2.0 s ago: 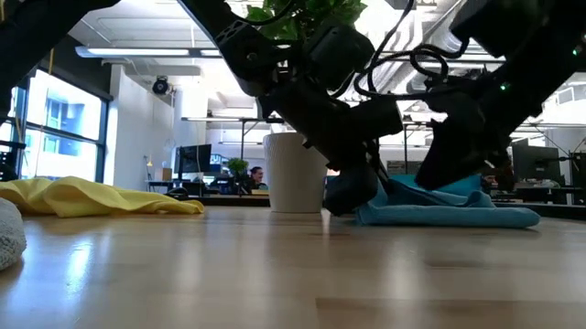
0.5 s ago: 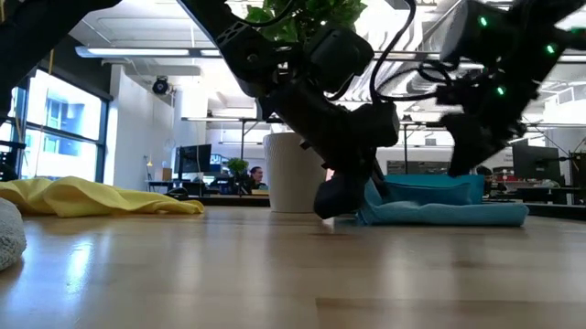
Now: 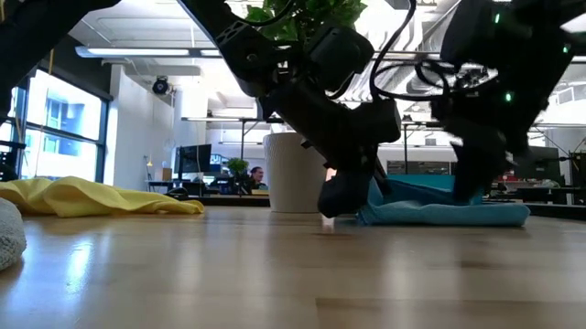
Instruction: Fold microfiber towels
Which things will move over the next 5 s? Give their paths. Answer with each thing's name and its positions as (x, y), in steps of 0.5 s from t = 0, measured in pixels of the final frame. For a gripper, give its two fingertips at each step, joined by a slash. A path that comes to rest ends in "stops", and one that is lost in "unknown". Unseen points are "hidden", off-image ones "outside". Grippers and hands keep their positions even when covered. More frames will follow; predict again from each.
blue microfiber towel: (442, 207) (444, 209) (481, 215) (494, 219) (494, 219) (491, 221) (509, 230) (522, 234) stops
robot's left gripper: (388, 186)/(388, 187) (380, 186)/(380, 188) (375, 150)/(376, 169) (373, 119)/(375, 141) (441, 132)/(454, 149) (411, 222)/(425, 226) (425, 235)/(449, 231) (456, 214)/(487, 202) stops
robot's right gripper: (452, 200)/(459, 199) (477, 225)/(483, 226) (546, 229)/(549, 235) outside (567, 157)/(570, 167) outside outside outside outside outside outside

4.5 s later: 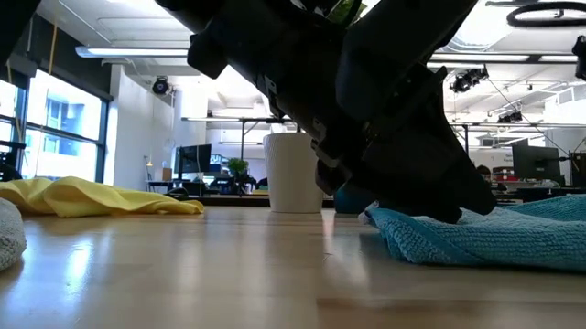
blue microfiber towel: (522, 234) (522, 234) (522, 234) (509, 232) (493, 229) (453, 222) (392, 189) (385, 170) (408, 155) (464, 137) (491, 137)
robot's left gripper: (456, 209)/(485, 200) (455, 210)/(483, 203) (458, 207)/(486, 199) (458, 206)/(486, 198) (455, 174)/(479, 163) (413, 123)/(428, 105) (326, 116)/(328, 106) (288, 88)/(287, 82) (258, 100)/(255, 98) (251, 103)/(249, 103) (253, 103)/(252, 104)
robot's right gripper: outside outside outside outside outside (507, 210)/(507, 210) (419, 161)/(419, 161) (401, 134)/(401, 134) (414, 118)/(414, 118) (473, 100)/(473, 100) (494, 98)/(494, 98)

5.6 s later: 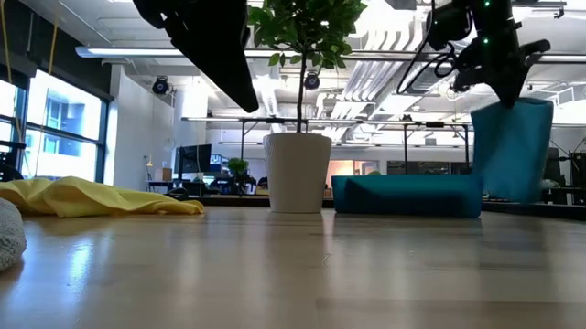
blue microfiber towel: (512, 149) (473, 172) (431, 175) (404, 182) (401, 184) stops
robot's left gripper: (255, 102)/(255, 103) (256, 102)/(255, 103) (256, 101)/(255, 103) (257, 101)/(255, 103) (257, 101)/(255, 103) (257, 101)/(255, 103) (257, 101)/(255, 103) (259, 101)/(258, 102) (259, 100)/(258, 102) (258, 101)/(258, 102) (231, 111)/(229, 106)
robot's right gripper: (511, 107)/(511, 107) (453, 133)/(453, 133) (389, 161)/(389, 161) (350, 169)/(350, 169) (344, 160)/(353, 164) (418, 172)/(418, 171) (414, 187)/(412, 183) (413, 188)/(413, 188) (411, 182)/(411, 182) (431, 178)/(431, 176) (427, 132)/(429, 130)

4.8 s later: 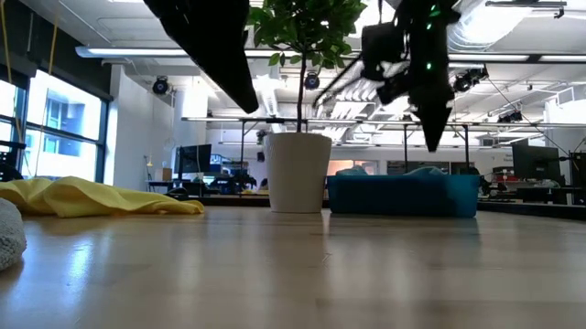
gray microfiber towel: (2, 234) (2, 234) (2, 234) (59, 247) (134, 251) (247, 226) (247, 226) (250, 226) (284, 225) (403, 224) (411, 223)
robot's left gripper: (254, 104)/(255, 103) (92, 114)/(64, 99) outside outside (113, 209)/(97, 219) (266, 187)/(275, 188) (278, 162)/(284, 159) (270, 137)/(263, 145) (273, 102)/(271, 116) (292, 103)/(298, 88) (306, 96)/(315, 78)
robot's right gripper: (433, 154)/(433, 152) (413, 121)/(414, 122) (382, 57)/(375, 75) (386, 40)/(379, 61) (380, 45)/(375, 63) (373, 93)/(370, 107) (314, 131)/(313, 144) (252, 214)/(260, 215) (278, 251)/(286, 250) (405, 239)/(400, 234) outside/(548, 215)

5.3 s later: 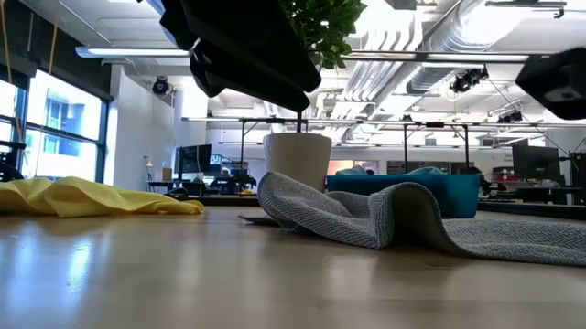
gray microfiber towel: (417, 222) (417, 222) (407, 218) (399, 220) (371, 173) (342, 126) (336, 125) (330, 123) (353, 127) (357, 129) (349, 136)
robot's left gripper: (306, 96)/(316, 78) (305, 97)/(316, 75) (286, 83)/(290, 51) (262, 61)/(252, 20) (277, 50)/(264, 32) (302, 30)/(305, 14) (285, 87)/(293, 78) (252, 119)/(259, 118) (238, 123)/(244, 124) (235, 126)/(238, 127) (217, 84)/(217, 84)
robot's right gripper: outside outside/(545, 244) (542, 261)/(509, 243) (557, 256)/(556, 256) (461, 47)/(461, 47) (359, 5)/(359, 5) outside outside outside outside outside

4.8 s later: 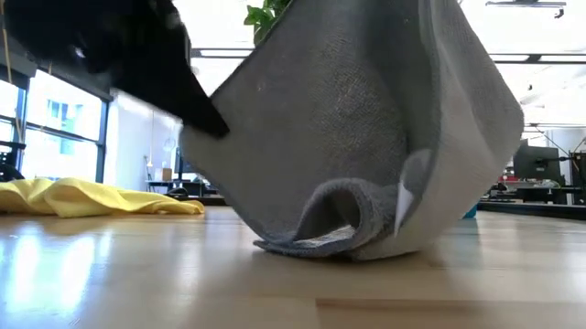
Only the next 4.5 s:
gray microfiber towel: (357, 130) (336, 146) (314, 162) (293, 178) (276, 122) (277, 105) (278, 110) (309, 110) (320, 154) (320, 119)
robot's left gripper: (228, 124)/(228, 124) (190, 49)/(190, 49) (167, 57)/(167, 57) (143, 68)/(143, 68) outside outside outside (245, 2)/(245, 2) (201, 101)/(201, 101) (236, 23)/(236, 23)
robot's right gripper: outside outside (476, 125)/(476, 125) (360, 109)/(360, 110) outside outside (408, 17)/(408, 17) (397, 40)/(397, 40) (454, 99)/(454, 99) (412, 46)/(412, 46)

